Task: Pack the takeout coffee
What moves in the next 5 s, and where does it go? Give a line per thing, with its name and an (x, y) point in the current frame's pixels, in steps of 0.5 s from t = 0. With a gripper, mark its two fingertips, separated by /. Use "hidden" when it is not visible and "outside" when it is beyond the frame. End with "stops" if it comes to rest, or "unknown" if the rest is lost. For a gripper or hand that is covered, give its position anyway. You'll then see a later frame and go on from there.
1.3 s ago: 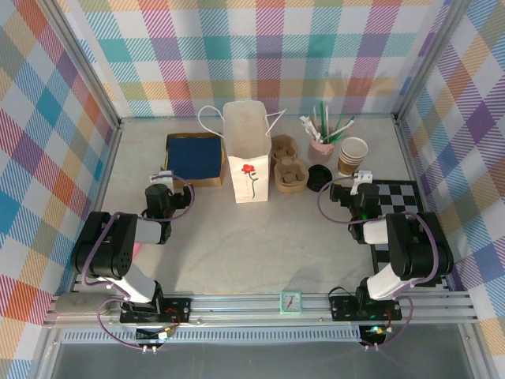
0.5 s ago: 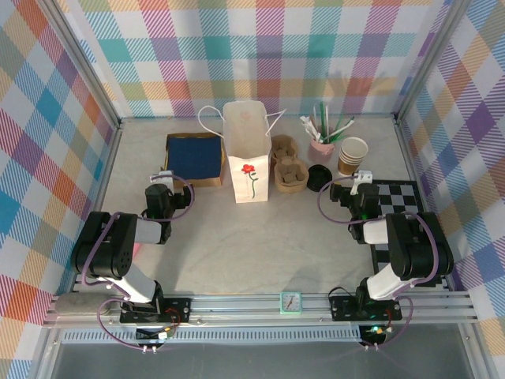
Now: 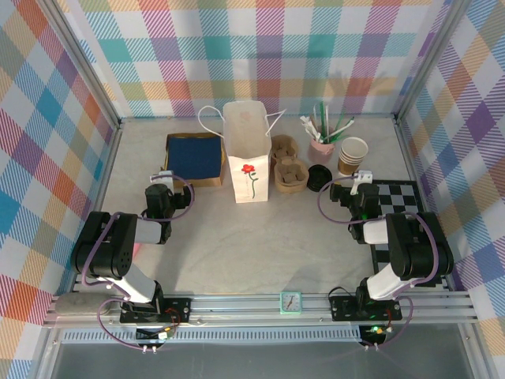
robot's left gripper: (160, 187)/(186, 185) (158, 186)/(185, 183) (138, 167)/(165, 154) (160, 181)/(185, 170) (190, 198)/(214, 193) (204, 209)/(227, 205) (203, 208)/(224, 205) (201, 210)/(223, 206) stops
robot's right gripper: (338, 183)/(364, 185) (334, 182)/(360, 182) (343, 175)/(369, 185) (352, 154)/(378, 166) (367, 139)/(385, 153) (363, 141)/(375, 152) (362, 145)/(371, 152) stops

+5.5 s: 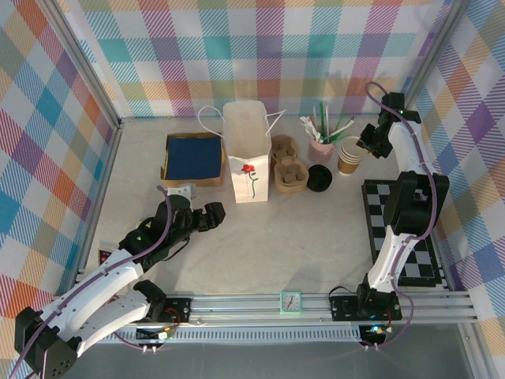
brown paper cup: (353, 152) (352, 152) (351, 152) (350, 152) (353, 151) (357, 149) (357, 148) (356, 150) (361, 137) (367, 121) (328, 172)
robot's right gripper: (361, 147)/(369, 152) (361, 151)/(367, 155) (362, 152)/(365, 154) (362, 152)/(366, 155) (364, 154)/(365, 154) (371, 148)/(372, 148) (369, 149)/(370, 149) (370, 150)/(371, 150) (369, 150)/(370, 151) (381, 127)/(381, 127) (339, 155)/(339, 155)

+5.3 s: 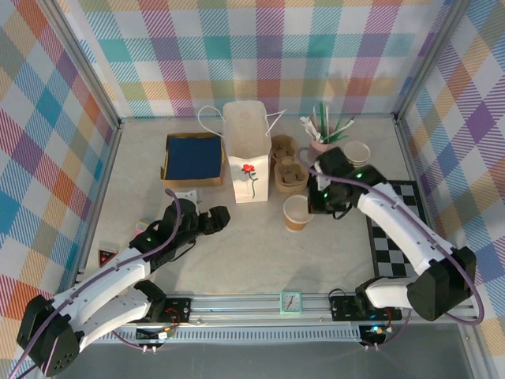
brown paper cup: (298, 213) (280, 226) (281, 226) (278, 227) (273, 227) (269, 226) stops
robot's left gripper: (208, 215)/(226, 211) (230, 207)/(246, 202) (240, 195)/(253, 188) (241, 188)/(254, 180) (239, 185)/(252, 177) (224, 190)/(242, 183) (204, 206)/(223, 198) (203, 206)/(222, 199) (202, 206)/(221, 200) (201, 207)/(221, 201) (197, 212)/(216, 206)
robot's right gripper: (312, 207)/(313, 207) (294, 219)/(294, 219) (296, 218)/(297, 218) (292, 223)/(292, 222) (286, 222)/(286, 222) (281, 220)/(282, 220) (277, 219)/(278, 219) (272, 217)/(285, 215) (300, 186)/(319, 185) (315, 188)/(336, 182) (314, 187)/(325, 180)

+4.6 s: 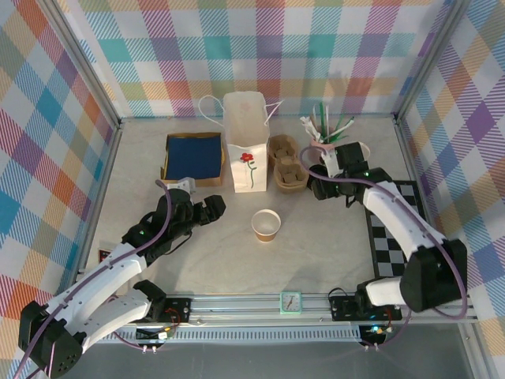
robot's left gripper: (201, 207)/(221, 200) (196, 213)/(216, 206) (195, 213)/(215, 207) (194, 214)/(214, 208) stops
robot's right gripper: (318, 188)/(335, 182) (313, 184)/(322, 178) (301, 184)/(308, 178) (297, 180)/(306, 173) (314, 179)/(326, 170) (312, 191)/(323, 182) (311, 188)/(321, 179) (311, 189)/(321, 180) (313, 186)/(318, 181) (312, 185)/(314, 183) (315, 179)/(316, 178)

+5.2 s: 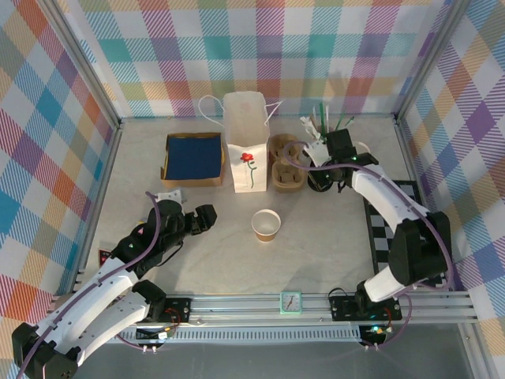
black cup lid: (319, 170) (305, 159) (286, 141) (265, 127) (256, 122) (254, 122) (253, 121) (252, 120) (252, 118) stops
robot's left gripper: (191, 214)/(211, 209) (195, 208)/(214, 203) (210, 192)/(226, 187) (237, 164)/(241, 157) (247, 147)/(245, 142) (250, 142)/(245, 137) (249, 137)/(242, 134) (252, 136)/(245, 133) (250, 135)/(243, 132) stops
robot's right gripper: (313, 175)/(314, 174) (296, 164)/(297, 164) (285, 148)/(285, 147) (272, 135)/(271, 135) (263, 133)/(263, 132) (263, 131)/(263, 130) (260, 132)/(260, 131) (259, 131)/(259, 130) (259, 130)/(259, 129) stops

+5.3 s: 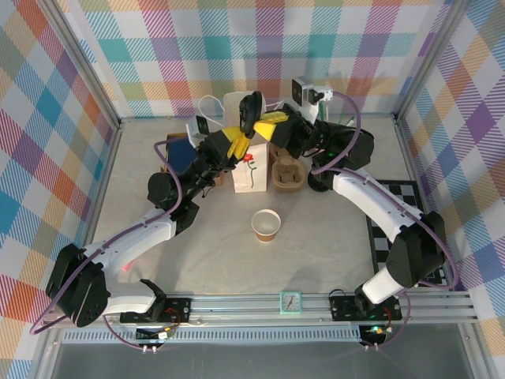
black cup lid: (251, 114) (252, 114) (252, 114) (252, 114) (250, 113) (247, 113) (242, 115) (241, 129) (251, 159) (259, 194) (260, 212)
robot's left gripper: (248, 131)/(242, 129) (246, 130)/(241, 128) (245, 129)/(241, 128) (245, 129)/(240, 128) (243, 128)/(239, 127) (240, 126)/(238, 126) (241, 130)/(239, 130) (245, 134)/(245, 134) (244, 167)/(244, 167) (245, 205)/(245, 204) (246, 219)/(246, 219)
robot's right gripper: (256, 125)/(256, 125) (257, 126)/(257, 125) (258, 126)/(257, 126) (257, 126)/(257, 126) (258, 126)/(257, 126) (258, 126)/(258, 126) (257, 128)/(257, 127) (272, 139)/(271, 132) (300, 141)/(310, 138) (306, 157)/(317, 154) (303, 161)/(314, 159)

